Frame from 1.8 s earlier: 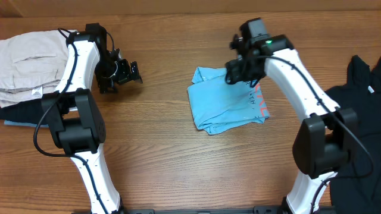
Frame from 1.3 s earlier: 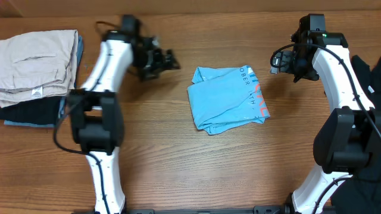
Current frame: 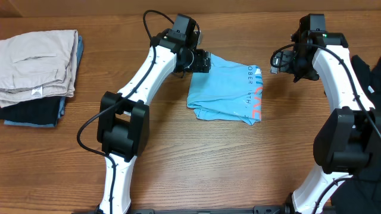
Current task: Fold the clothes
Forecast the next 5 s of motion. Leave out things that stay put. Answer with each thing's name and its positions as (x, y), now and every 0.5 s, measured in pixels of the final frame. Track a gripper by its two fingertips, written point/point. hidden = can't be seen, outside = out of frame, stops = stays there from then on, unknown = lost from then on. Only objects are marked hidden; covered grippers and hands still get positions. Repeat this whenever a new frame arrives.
light blue printed T-shirt: (226, 91) (226, 92) (226, 92) (226, 92) (226, 92) (226, 92) (226, 92) (225, 93) (222, 99) (218, 105) (182, 69)
robot's left gripper: (190, 66)/(210, 66) (219, 102)/(219, 102) (228, 53)/(233, 54) (212, 56)/(214, 56) (198, 49)/(220, 63) (195, 73)/(215, 86) (197, 71)/(214, 87) (208, 53)/(218, 76) (208, 64)/(217, 85) (204, 95)/(204, 96) (169, 57)/(170, 58)
robot's right gripper: (272, 70)/(300, 74) (273, 70)/(300, 74) (272, 70)/(300, 74) (273, 70)/(300, 74) (272, 70)/(300, 74) (273, 62)/(300, 66) stops

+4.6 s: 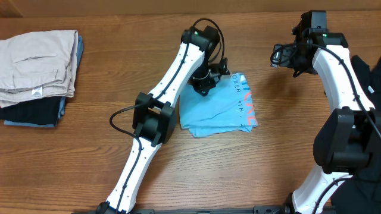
light blue printed T-shirt: (218, 106) (173, 65) (105, 51) (68, 55) (34, 61) (25, 63) (28, 66) stops
robot's left gripper: (204, 92)/(204, 93) (161, 54)/(162, 54) (91, 41)/(92, 42) (40, 21)/(41, 21) (9, 52)/(13, 51) (8, 34)/(8, 34) (58, 61)/(58, 61) outside (25, 73)/(25, 73) (20, 59)/(20, 59) (27, 31)/(27, 31)

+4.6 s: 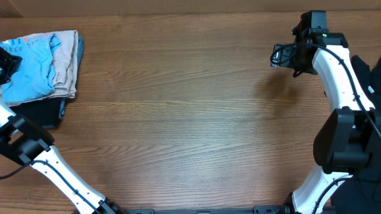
robot's left gripper: (20, 59)/(20, 59) (38, 29)/(38, 29) (54, 42)/(54, 42) (91, 13)/outside (138, 12)/(160, 2) stops
robot's right gripper: (273, 62)/(300, 66) (273, 62)/(301, 66) (273, 62)/(301, 66) (273, 62)/(301, 66) (273, 62)/(301, 66) (273, 62)/(300, 66) (273, 62)/(301, 66) (273, 62)/(301, 66) (280, 49)/(311, 53) (339, 114)/outside (288, 115)/(323, 109)

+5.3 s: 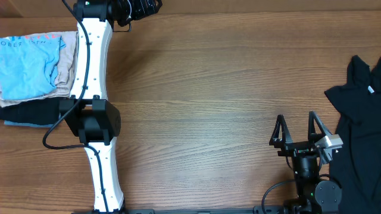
robot's left gripper: (137, 12)/(160, 2) (137, 12)/(160, 2) (137, 12)/(160, 2) (131, 9)/outside (52, 57)/(102, 56) (98, 85)/(133, 84) (110, 108)/(140, 108) (104, 127)/(133, 123) (96, 128)/(126, 123) (103, 126)/(134, 125) (103, 126)/(134, 125)
robot's right gripper: (277, 115)/(308, 111) (271, 119)/(300, 119) stops

